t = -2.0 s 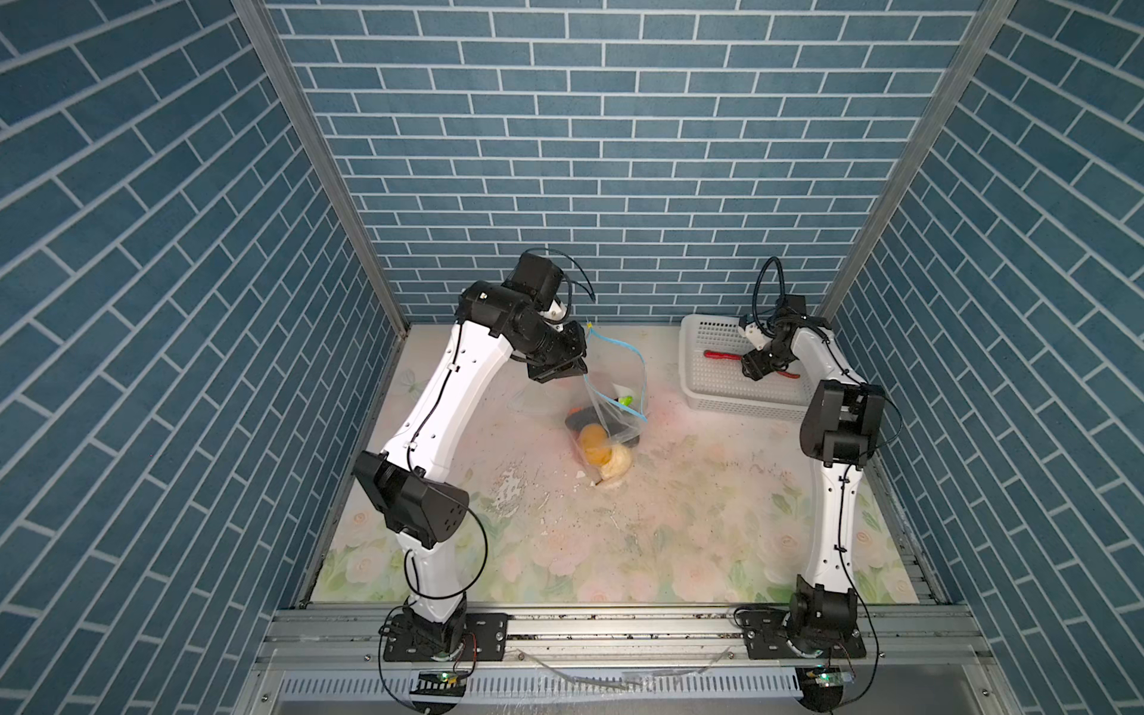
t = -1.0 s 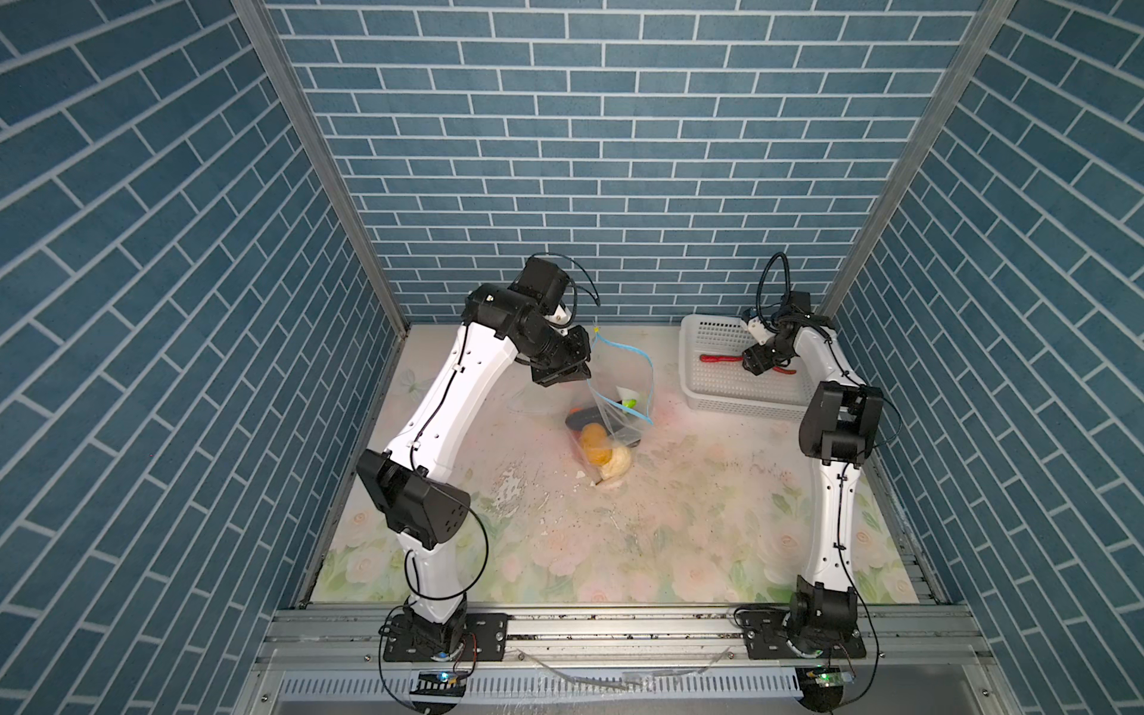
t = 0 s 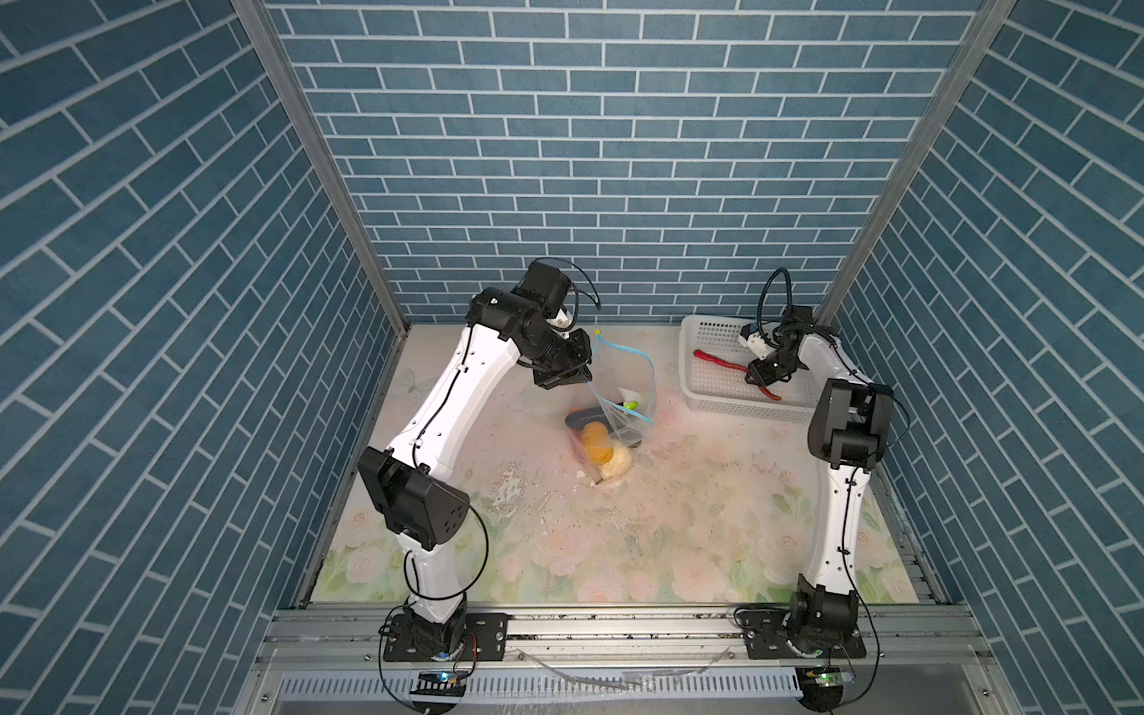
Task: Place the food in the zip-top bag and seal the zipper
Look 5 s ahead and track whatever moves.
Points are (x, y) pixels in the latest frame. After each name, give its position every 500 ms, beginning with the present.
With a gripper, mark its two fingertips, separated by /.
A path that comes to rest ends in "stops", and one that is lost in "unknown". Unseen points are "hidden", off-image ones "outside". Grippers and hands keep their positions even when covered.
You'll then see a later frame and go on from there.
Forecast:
long red chili pepper: (740, 370) (737, 372) (738, 353) (730, 314) (697, 278) (667, 280) (640, 310) (634, 329) (629, 346) (624, 354) (610, 375)
robot's right gripper: (746, 381)/(754, 376) (748, 380)/(752, 378) (753, 362)/(756, 360) (740, 327)/(741, 326) (703, 284)/(704, 283) (668, 288)/(669, 288) (638, 325)/(639, 324) (632, 345)/(633, 344) (631, 362)/(632, 361) (630, 368)/(631, 367) (628, 374)/(632, 370)

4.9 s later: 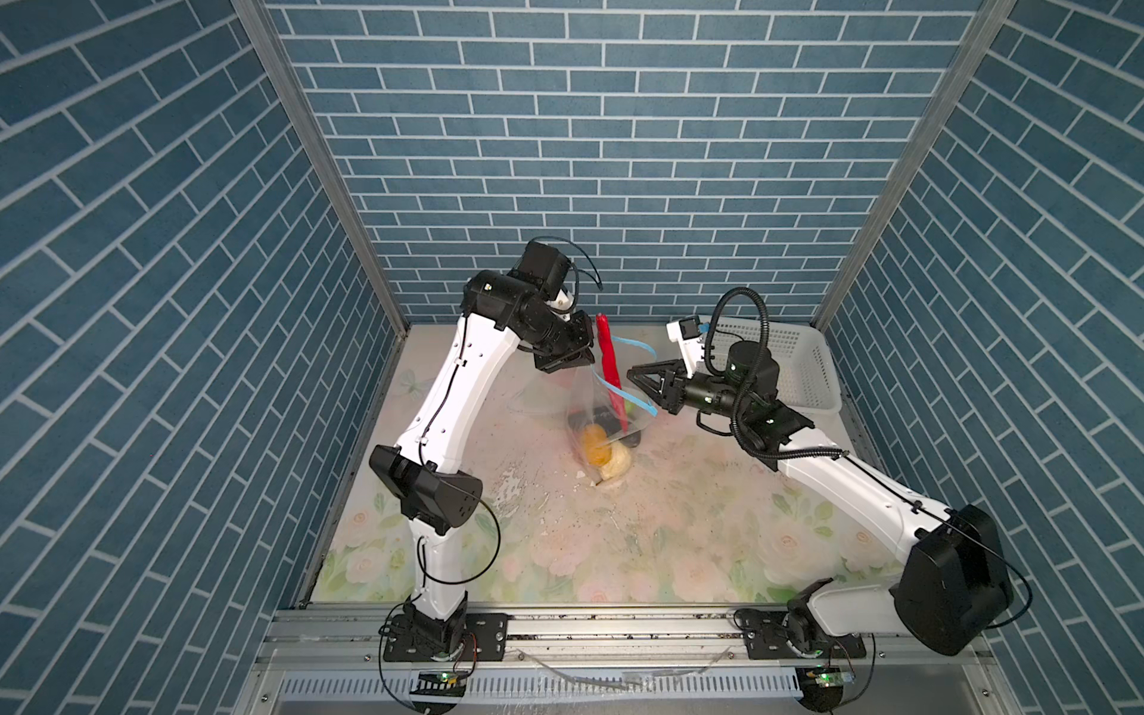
long red chili pepper: (611, 370) (602, 395) (601, 400) (601, 400) (599, 400) (581, 412) (575, 426) (584, 435) stops
clear zip-top bag with blue zipper: (613, 406) (613, 406) (613, 406) (613, 406) (612, 406) (598, 415) (595, 425) (605, 427) stops
robot's right gripper: (628, 373)/(632, 370) (633, 378)/(641, 375) (652, 369)/(675, 370) (649, 371)/(668, 372) (648, 374)/(649, 374) (606, 369)/(606, 368) (597, 380)/(597, 380) (591, 390)/(598, 380) (629, 420)/(651, 380) (634, 413)/(647, 393) (640, 402)/(641, 401)

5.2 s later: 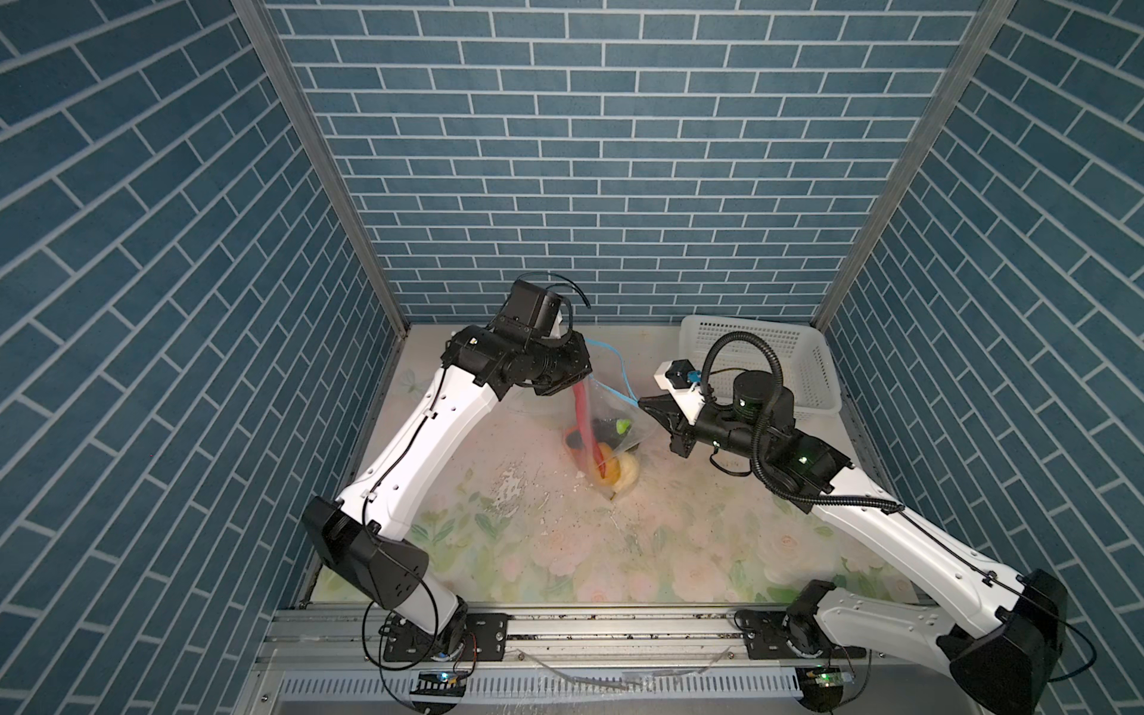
long red chili pepper: (586, 433) (592, 424) (592, 418) (592, 418) (592, 418) (594, 418) (600, 420) (607, 425) (614, 443) (618, 455) (617, 457)
clear zip-top bag with blue zipper: (606, 418) (608, 413) (610, 413) (610, 413) (610, 413) (611, 413) (617, 411) (623, 412) (628, 426) (631, 435) (635, 438)
robot's left gripper: (589, 369)/(590, 368) (565, 360)/(582, 359) (542, 372)/(551, 376) (557, 340)/(566, 350) (567, 329)/(578, 350) (577, 343)/(579, 347) (572, 345)/(572, 346) (556, 362)/(556, 362) (565, 383)/(566, 383) (581, 392)/(581, 392) (588, 397)/(589, 397)
robot's right gripper: (640, 403)/(641, 402) (652, 385)/(653, 384) (661, 382)/(661, 381) (662, 384)/(662, 383) (662, 383)/(663, 382) (664, 382)/(664, 381) (670, 379)/(670, 378) (685, 363)/(686, 363) (691, 367)/(691, 366) (678, 392)/(683, 365) (619, 407)/(615, 367)

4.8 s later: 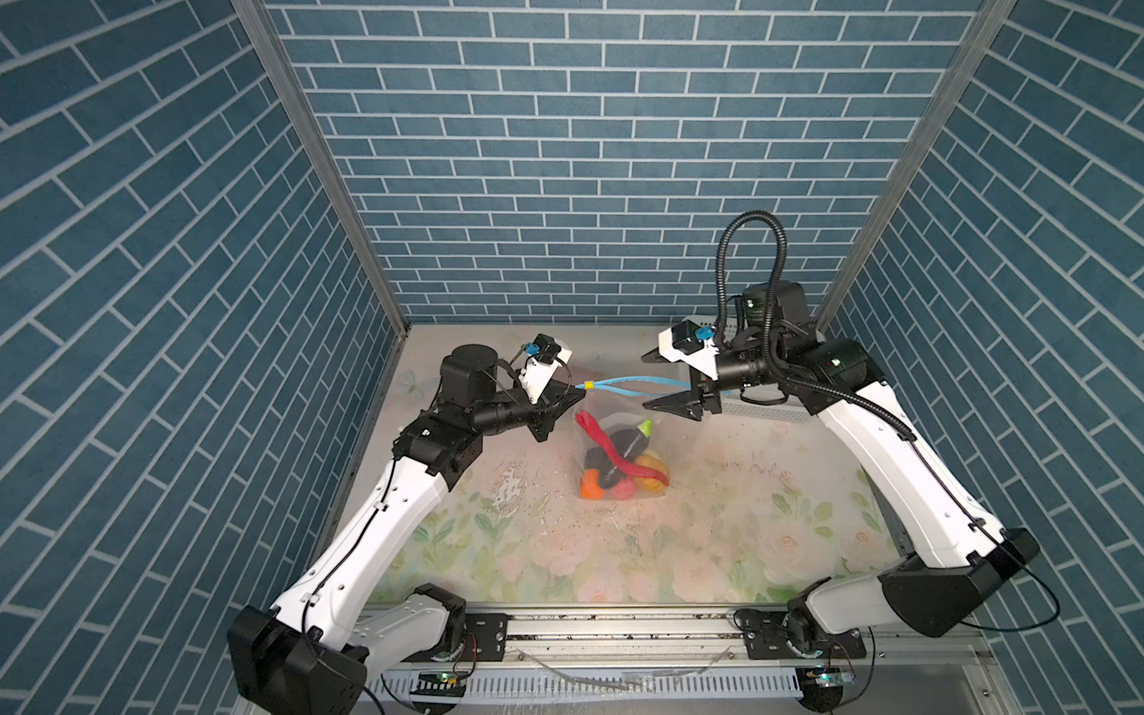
robot's right gripper: (645, 404)/(644, 361) (600, 404)/(597, 379) (593, 404)/(591, 393) (594, 399)/(593, 395) (595, 399)/(594, 395) (601, 399)/(601, 395) stops

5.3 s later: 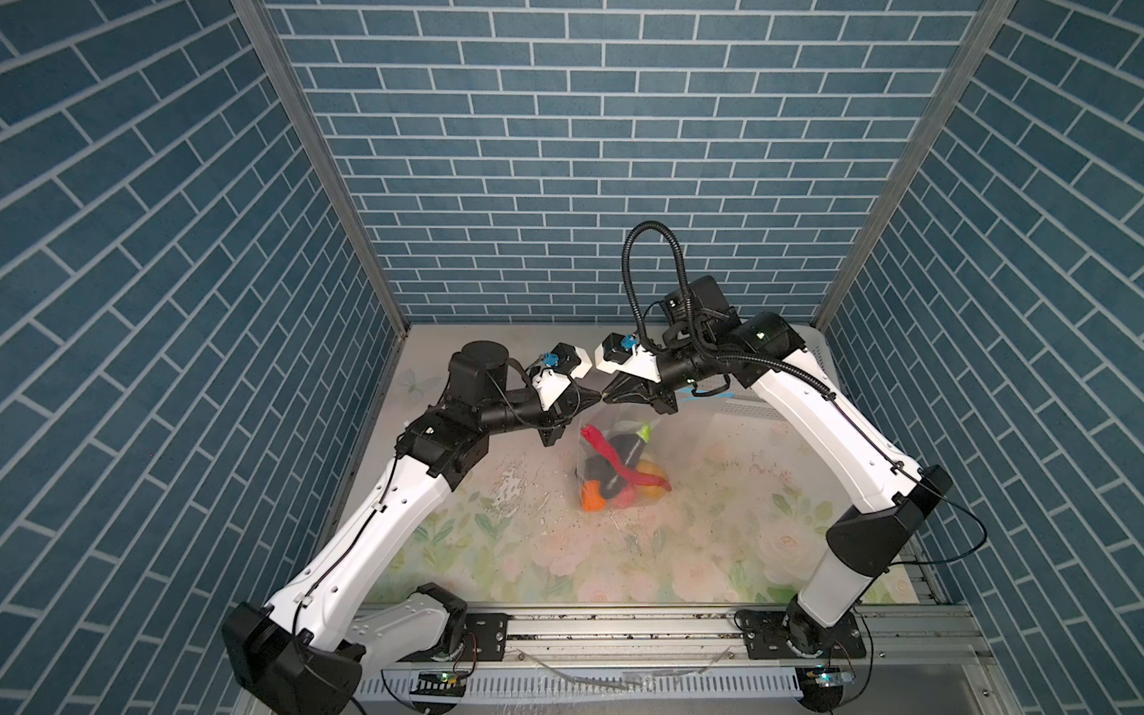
long red chili pepper: (618, 465) (617, 462) (614, 460) (608, 458) (604, 456) (601, 454) (599, 453) (596, 452) (593, 450) stops
clear zip-top bag with blue zipper: (640, 445) (639, 444) (636, 442) (632, 440) (629, 438) (626, 437) (623, 435) (620, 434) (616, 433) stops
robot's left gripper: (598, 396)/(599, 397) (594, 392)/(595, 393) (585, 388)/(586, 388) (576, 382)/(576, 383) (570, 380)/(571, 381) (567, 379)/(568, 379) (564, 375)/(564, 376) (558, 371)/(558, 372) (552, 369)/(553, 369) (547, 368)/(548, 369) (540, 365)/(541, 365)

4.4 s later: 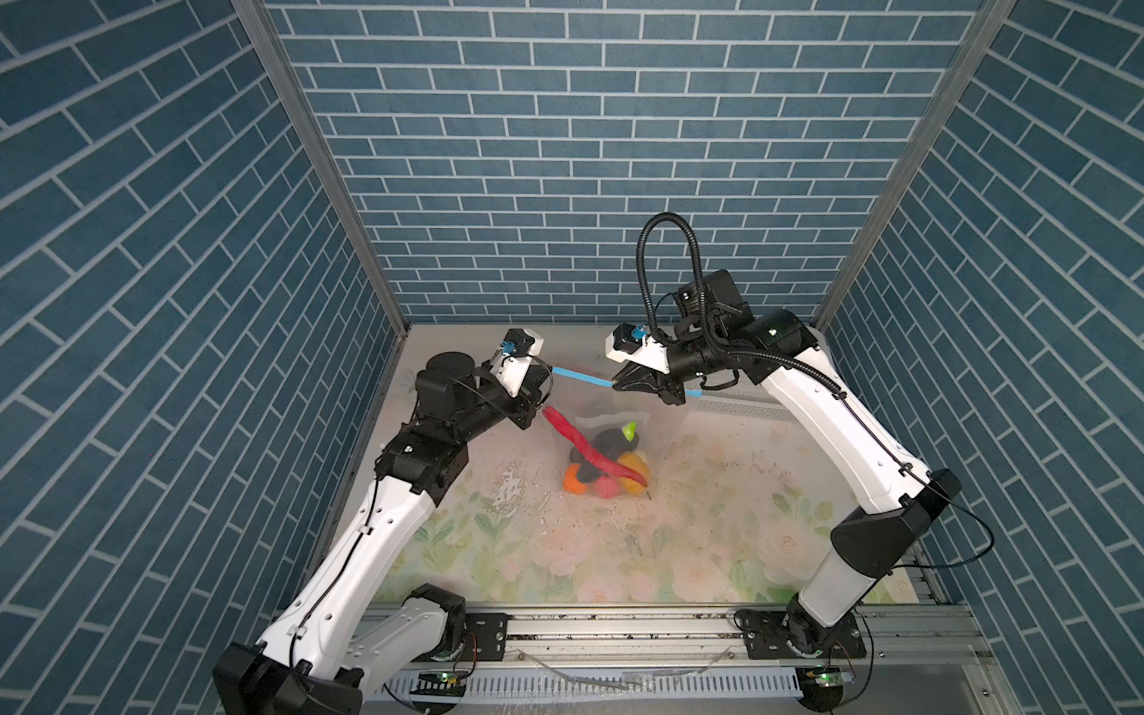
long red chili pepper: (590, 450) (586, 449) (582, 448) (577, 447) (572, 446) (567, 446) stops
clear zip-top bag with blue zipper: (613, 433) (609, 432) (605, 430) (601, 429) (595, 428) (590, 428) stops
robot's left gripper: (548, 368)/(549, 369) (542, 366)/(542, 366) (535, 366)/(536, 366) (529, 365)/(529, 365) (521, 363)/(522, 363) (514, 363)/(514, 363) stops

